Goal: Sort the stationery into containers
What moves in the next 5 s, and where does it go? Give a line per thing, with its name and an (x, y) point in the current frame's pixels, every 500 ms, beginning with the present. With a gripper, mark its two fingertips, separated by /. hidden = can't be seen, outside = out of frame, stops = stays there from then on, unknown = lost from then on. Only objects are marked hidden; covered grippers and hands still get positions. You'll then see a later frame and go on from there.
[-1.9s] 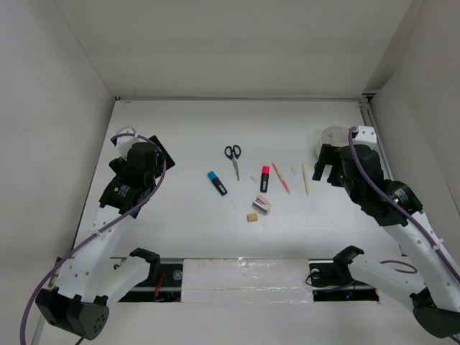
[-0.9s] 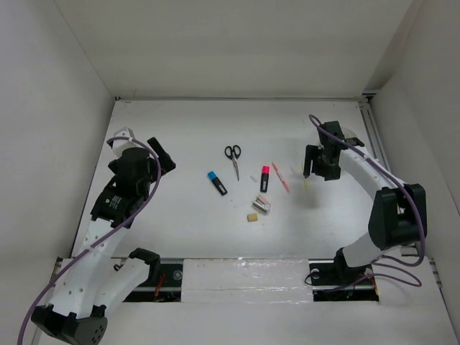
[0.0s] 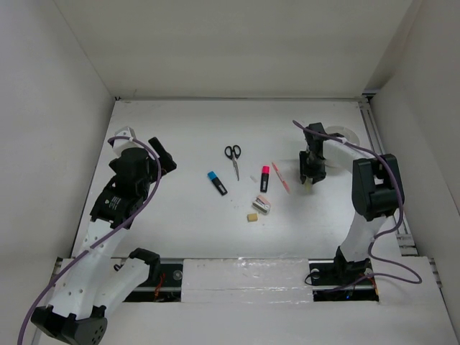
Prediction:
yellow pen: (305, 178) (301, 171) (298, 161) (305, 160) (307, 163) (304, 167) (305, 167) (301, 167) (280, 184) (268, 185) (259, 181)
clear pen cap: (253, 178) (253, 178) (253, 178) (253, 178) (253, 178) (253, 178) (253, 178) hidden hidden hidden (257, 138)
robot's left gripper: (143, 168)/(169, 155) (143, 168)/(169, 155) (187, 152)/(213, 143) (244, 169)/(267, 158) (244, 175)/(256, 167) (248, 177)/(256, 172) (250, 180)/(253, 177) (251, 179)/(252, 178) (253, 139)/(254, 138) (252, 139)/(253, 139) (256, 138)/(257, 138)
robot's right gripper: (304, 183)/(313, 183) (306, 182)/(307, 182) (299, 160)/(300, 160) (313, 159)/(314, 159) (306, 170)/(308, 170) (303, 173)/(304, 172) (304, 172)/(306, 172) (302, 173)/(303, 173) (280, 189)/(281, 189) (262, 192)/(262, 192) (257, 190)/(258, 190)

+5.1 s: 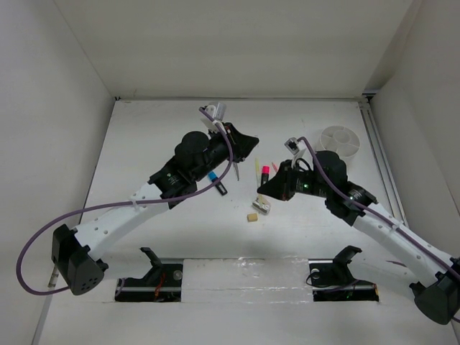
yellow pen: (258, 180) (258, 178) (260, 176) (261, 173) (261, 173) (260, 172) (261, 169) stops
robot's right gripper: (257, 190)/(258, 189) (257, 187)/(257, 187) (259, 184)/(259, 184) (260, 182)/(260, 182) (260, 182)/(260, 182) (258, 181)/(259, 181) (260, 176)/(260, 175) stops

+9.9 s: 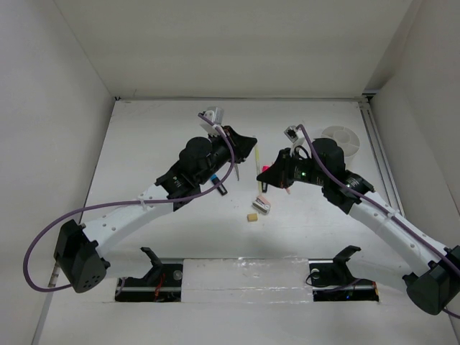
yellow pen: (258, 168) (261, 164) (265, 157) (267, 131) (296, 117) (332, 111) (333, 122) (333, 131) (333, 135) (333, 138) (328, 139)
clear pen cap: (255, 139) (256, 136) (258, 131) (264, 104) (297, 94) (336, 92) (336, 105) (334, 115) (334, 119) (333, 122) (325, 126)
robot's left gripper: (254, 138)/(255, 138) (256, 140)/(257, 141) (260, 136)/(261, 136) (264, 163)/(265, 164) (242, 164)/(255, 166) (215, 177)/(240, 177) (217, 179)/(242, 181) (220, 180)/(244, 183) stops
robot's right gripper: (257, 177)/(258, 177) (258, 175)/(258, 174) (265, 166)/(266, 166) (266, 133)/(267, 133) (284, 119)/(285, 118) (328, 119)/(329, 119) (332, 129)/(333, 129) (330, 131)/(331, 131) (330, 135)/(331, 135) (330, 138)/(335, 138) (317, 135)/(339, 133)

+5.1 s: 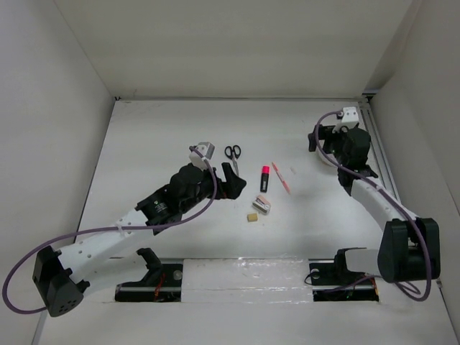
orange pen: (281, 178) (281, 178) (281, 178) (281, 178) (281, 178) (281, 178) (280, 177) (304, 156) (331, 154) (330, 167) (328, 173)
robot's left gripper: (221, 178)/(245, 181) (206, 164)/(230, 155) (243, 163)/(268, 157) (243, 163)/(269, 157) (236, 157)/(262, 149) (224, 156)/(250, 147) (221, 158)/(246, 150) (231, 155)/(257, 147) (279, 162)/(302, 156) (290, 169)/(307, 163) (289, 172)/(298, 169)
robot's right gripper: (309, 134)/(332, 132) (285, 166)/(306, 164) (296, 169)/(310, 169) (294, 169)/(304, 169) (285, 174)/(293, 174) (277, 178)/(283, 177) (280, 178)/(280, 178) (306, 151)/(306, 151) (343, 157)/(343, 157) (332, 169)/(332, 169) (329, 171)/(329, 171)

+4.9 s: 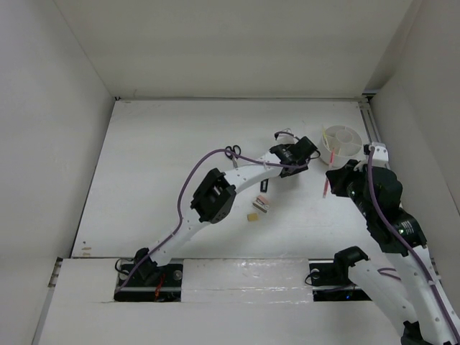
orange pen: (328, 173) (328, 173) (328, 174) (328, 174) (327, 174) (312, 179) (281, 190) (257, 187) (252, 173) stops
robot's left gripper: (289, 172)/(299, 168) (290, 171)/(296, 169) (290, 170)/(291, 169) (291, 169)/(293, 169) (290, 170)/(291, 170) (279, 169)/(280, 169) (251, 139)/(252, 139) (242, 133)/(243, 134) stops
robot's right gripper: (329, 171)/(329, 171) (329, 171)/(329, 171) (329, 171)/(329, 171) (328, 171)/(328, 171) (329, 171)/(329, 171) (322, 173)/(322, 173) (281, 189)/(281, 189) (257, 186)/(257, 186) (250, 172)/(250, 172) stops

